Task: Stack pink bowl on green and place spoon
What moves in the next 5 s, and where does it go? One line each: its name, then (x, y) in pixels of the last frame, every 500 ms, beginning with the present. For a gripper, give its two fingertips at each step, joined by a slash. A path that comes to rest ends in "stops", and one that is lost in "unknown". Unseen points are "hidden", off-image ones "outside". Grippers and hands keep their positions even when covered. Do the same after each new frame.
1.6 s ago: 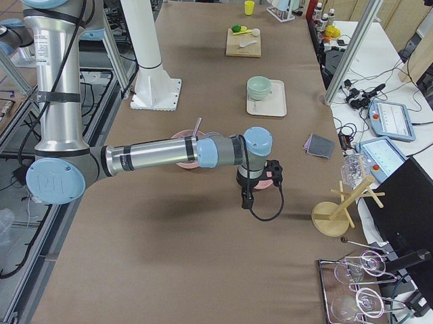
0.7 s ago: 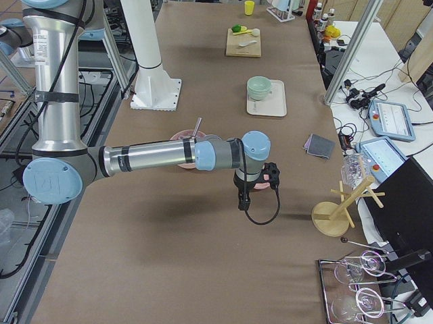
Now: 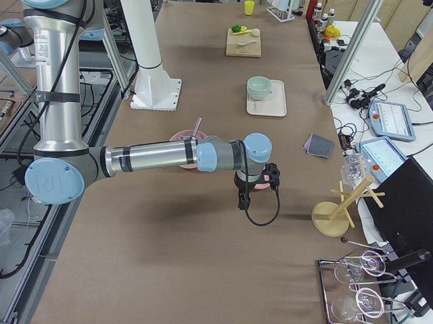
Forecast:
small pink bowl: (260, 179) (260, 179) (260, 179) (260, 179) (260, 179) (265, 160) (267, 126) (263, 90) (260, 77) (259, 80) (258, 82)
robot's left gripper: (236, 3)/(236, 5) (235, 4)/(237, 7) (239, 12)/(240, 15) (239, 14)/(240, 17) (239, 14)/(240, 17) (240, 17)/(241, 20) (240, 27)/(243, 31) (243, 35)/(247, 40) (244, 40)/(247, 44) (244, 40)/(248, 45) (244, 43)/(247, 47)
robot's right gripper: (239, 185)/(241, 206) (241, 178)/(245, 199) (260, 178)/(264, 197) (260, 181)/(263, 198) (258, 185)/(260, 197) (264, 176)/(264, 177) (268, 125)/(267, 126) (260, 89)/(260, 89) (255, 81)/(255, 82) (254, 86)/(254, 86) (255, 85)/(253, 88)

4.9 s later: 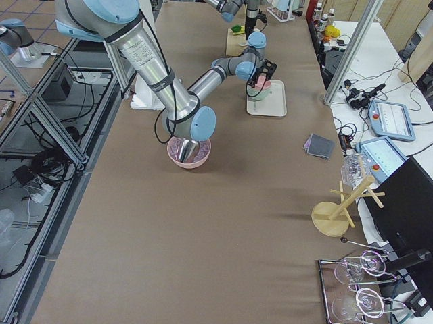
white spoon: (247, 43) (249, 50) (251, 57) (252, 63) (257, 70) (262, 76) (265, 80) stops
robot's left gripper: (244, 43)/(247, 47) (245, 46)/(246, 48) (250, 48)/(251, 49) (250, 65)/(252, 67) (256, 75)/(257, 76) (257, 77)/(260, 79) (250, 55)/(255, 60) (241, 29)/(241, 34) (235, 14)/(231, 19) stops
robot's right gripper: (254, 86)/(253, 87) (261, 77)/(254, 89) (265, 83)/(257, 96) (270, 105)/(263, 120) (270, 121)/(264, 137) (270, 123)/(264, 140) (270, 135)/(266, 151) (263, 166)/(263, 185) (252, 193)/(257, 214) (257, 190)/(261, 212) (263, 183)/(268, 205)

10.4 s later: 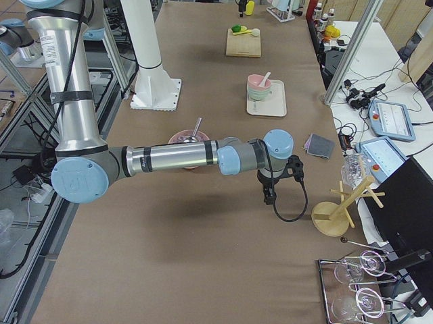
robot's left gripper: (242, 15)/(239, 20) (242, 15)/(239, 20) (247, 14)/(243, 18) (255, 4)/(249, 9) outside/(252, 1) outside outside outside/(254, 4) (249, 4)/(247, 7) (244, 10)/(243, 13) (240, 12)/(239, 17)
robot's right gripper: (262, 179)/(267, 201) (261, 179)/(266, 201) (262, 179)/(267, 201) (262, 179)/(267, 200) (260, 176)/(266, 197) (260, 173)/(266, 194) (260, 171)/(267, 192) (261, 171)/(267, 192) (261, 169)/(267, 190) (251, 170)/(257, 190) (248, 174)/(254, 194)

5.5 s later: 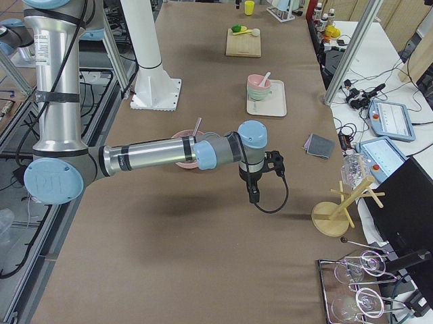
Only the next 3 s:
robot's right gripper: (247, 181)/(253, 201) (247, 186)/(251, 207) (253, 182)/(254, 203) (255, 180)/(256, 200) (255, 175)/(256, 196) (254, 172)/(256, 192) (252, 159)/(254, 178)

